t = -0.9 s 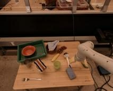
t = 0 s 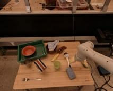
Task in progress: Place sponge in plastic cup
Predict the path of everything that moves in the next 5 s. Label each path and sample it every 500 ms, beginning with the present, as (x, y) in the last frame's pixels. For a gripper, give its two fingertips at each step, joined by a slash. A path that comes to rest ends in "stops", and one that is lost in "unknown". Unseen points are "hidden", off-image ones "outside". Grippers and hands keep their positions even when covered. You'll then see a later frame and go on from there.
blue-gray sponge: (71, 73) (71, 73) (71, 73) (71, 73) (71, 73) (71, 73) (71, 73) (71, 71) (72, 68) (66, 66) (61, 64)
robot's right gripper: (81, 63)/(70, 64) (81, 63)/(70, 64) (81, 63)/(70, 63) (80, 65)/(68, 66) (78, 69)/(66, 72) (77, 70)/(66, 73) (75, 72)/(67, 74) (76, 72)/(68, 74) (76, 67)/(69, 69) (67, 64)/(60, 67) (63, 62)/(56, 65)

